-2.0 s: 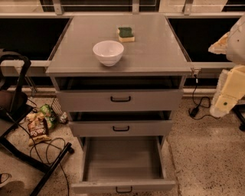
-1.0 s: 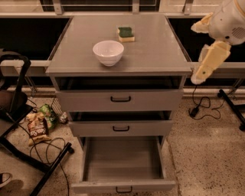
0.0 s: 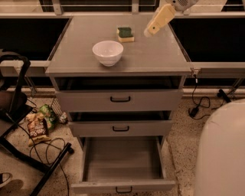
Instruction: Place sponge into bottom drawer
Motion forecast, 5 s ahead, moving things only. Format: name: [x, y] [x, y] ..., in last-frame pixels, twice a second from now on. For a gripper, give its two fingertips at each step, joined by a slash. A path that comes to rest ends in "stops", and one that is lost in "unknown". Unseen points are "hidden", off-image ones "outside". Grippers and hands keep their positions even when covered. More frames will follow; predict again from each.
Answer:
robot gripper: [147, 34]/[155, 12] [139, 35]/[147, 15] [131, 35]/[139, 18] [118, 32]/[127, 18] [114, 31]/[125, 19] [113, 32]/[124, 20] [112, 34]/[123, 22] [115, 36]/[125, 25] [113, 38]/[124, 27] [113, 38]/[125, 29] [116, 38]/[127, 32]

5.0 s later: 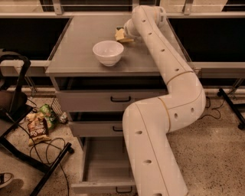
green and yellow sponge: [125, 34] [125, 34] [124, 34] [130, 21] [141, 10] [157, 8] [168, 23] [169, 24] [174, 28] [184, 36] [200, 48]
robot gripper: [116, 38]/[127, 32] [117, 38]/[127, 32] [116, 38]/[126, 32] [122, 26]/[132, 20] [133, 15]/[143, 8] [148, 13]/[158, 7] [158, 28]/[168, 22] [159, 29]/[169, 22] [163, 34]/[175, 27] [172, 43]/[185, 36] [188, 53]/[200, 48]

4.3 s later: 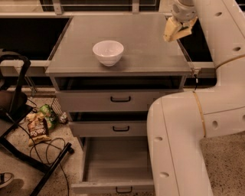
green and yellow sponge: [178, 32] [195, 44] [211, 56] [222, 66] [221, 69] [207, 93] [201, 123] [200, 136] [199, 141] [174, 144] [158, 149]
robot gripper: [167, 39]/[180, 32] [183, 50]/[195, 44] [198, 60]/[211, 56] [209, 68]/[221, 65] [209, 71]/[220, 69] [198, 93]/[208, 93] [193, 120]/[202, 122] [194, 133]/[202, 137] [194, 137]/[202, 142] [170, 140]/[177, 146] [155, 146]/[160, 151]

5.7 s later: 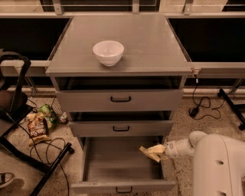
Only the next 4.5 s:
green and yellow sponge: [150, 154] [144, 159] [134, 166] [133, 168] [133, 168] [133, 168] [126, 174] stops
robot gripper: [147, 150]/[152, 155] [140, 155]/[146, 160] [131, 163]/[137, 167] [130, 164]/[136, 169] [130, 165]/[136, 170] [130, 165]/[136, 170] [128, 162]/[143, 174] [129, 161]/[144, 174] [134, 160]/[148, 170] [145, 168]/[158, 176]

